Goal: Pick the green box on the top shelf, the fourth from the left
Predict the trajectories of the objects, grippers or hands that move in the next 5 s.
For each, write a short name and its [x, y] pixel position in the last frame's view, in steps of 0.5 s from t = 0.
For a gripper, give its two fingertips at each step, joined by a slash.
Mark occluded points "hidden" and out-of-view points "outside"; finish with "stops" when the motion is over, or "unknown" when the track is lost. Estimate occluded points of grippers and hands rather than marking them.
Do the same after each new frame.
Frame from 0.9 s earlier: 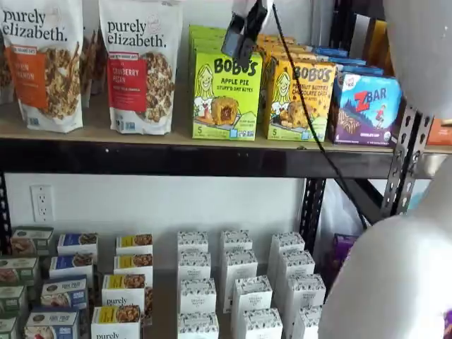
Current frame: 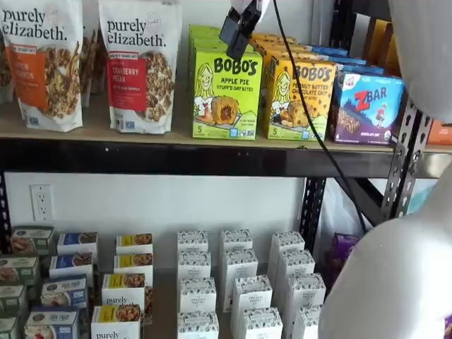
robot gripper: [234, 59]/[224, 41] [227, 61]/[219, 41] [222, 63]/[215, 42] [222, 66]/[215, 45] [222, 71]/[216, 49] [223, 77]/[217, 54] [224, 81]/[218, 58] [224, 84]/[218, 63] [223, 86]/[218, 68] [221, 87]/[218, 75] [220, 86]/[219, 78]

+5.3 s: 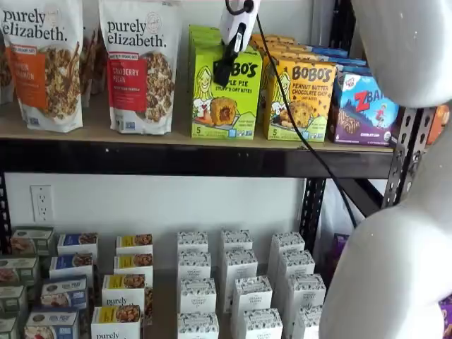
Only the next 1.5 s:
green Bobo's apple pie box: [225, 95] [232, 94] [242, 92] [251, 89]
robot gripper: [220, 85]/[219, 78] [226, 83]/[225, 77] [236, 81]/[234, 75] [244, 76]/[241, 70]

